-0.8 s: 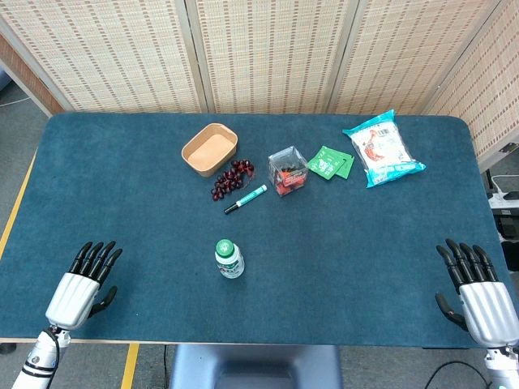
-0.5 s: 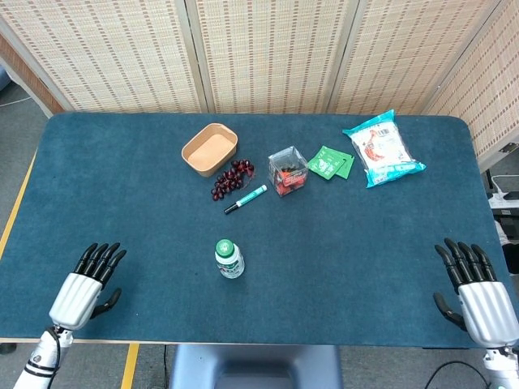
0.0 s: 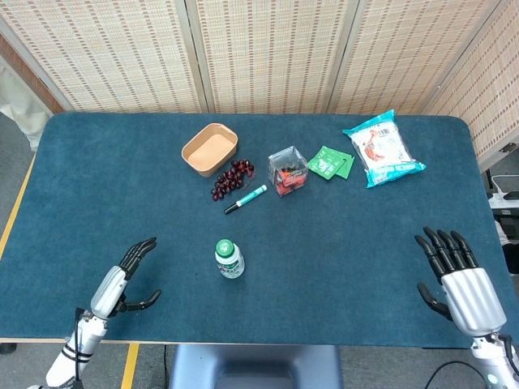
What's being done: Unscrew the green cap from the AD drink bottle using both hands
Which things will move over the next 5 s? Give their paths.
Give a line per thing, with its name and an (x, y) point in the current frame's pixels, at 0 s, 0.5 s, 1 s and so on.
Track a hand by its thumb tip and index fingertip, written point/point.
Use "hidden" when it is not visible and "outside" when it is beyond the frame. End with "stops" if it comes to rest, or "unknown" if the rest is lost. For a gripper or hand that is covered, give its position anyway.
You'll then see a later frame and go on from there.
white AD drink bottle: (230, 261) (230, 261) (231, 261) (233, 261) (237, 262) (240, 265) (243, 266) stops
green bottle cap: (225, 248) (225, 248) (227, 249) (231, 250) (238, 249) (241, 250) (246, 251) (249, 251) stops
left robot hand: (160, 291)/(156, 240) (199, 282)/(200, 234) (229, 276)/(233, 229) (241, 272)/(245, 234) (245, 268)/(248, 245) (250, 270)/(251, 247) (254, 271)/(254, 247) stops
right robot hand: (419, 284)/(416, 237) (405, 274)/(397, 227) (398, 267)/(387, 219) (397, 264)/(385, 216) (370, 264)/(351, 223) (319, 270)/(295, 241) (295, 271)/(270, 242) (287, 271)/(261, 241) (276, 275)/(250, 243) (267, 281)/(237, 248) (277, 276)/(248, 243)

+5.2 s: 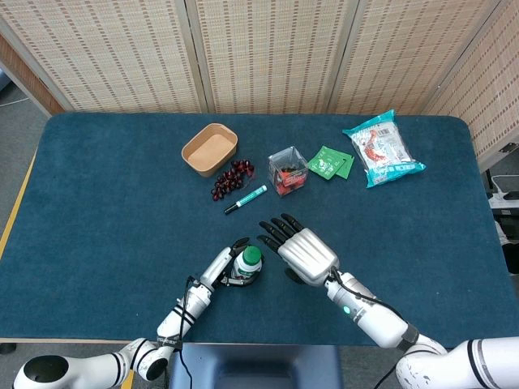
white AD drink bottle: (247, 267) (247, 267) (247, 267) (247, 268) (246, 268) (244, 266) (235, 261) stops
green bottle cap: (252, 255) (254, 256) (254, 256) (255, 258) (254, 258) (261, 255) (298, 242) (324, 251) (309, 276) (296, 288) (294, 289)
left robot hand: (257, 274)/(258, 248) (257, 276)/(259, 247) (256, 276)/(258, 247) (257, 277)/(259, 248) (257, 277)/(259, 247) (255, 275)/(256, 247) (246, 267)/(249, 248) (242, 266)/(248, 247) (241, 268)/(244, 231) (242, 272)/(244, 227) (229, 274)/(229, 224)
right robot hand: (285, 271)/(258, 237) (277, 278)/(248, 245) (269, 275)/(244, 244) (265, 269)/(248, 245) (263, 267)/(247, 244) (268, 262)/(252, 240) (301, 250)/(289, 231) (328, 258)/(316, 240) (335, 265)/(313, 233) (339, 265)/(315, 226) (344, 263)/(320, 223)

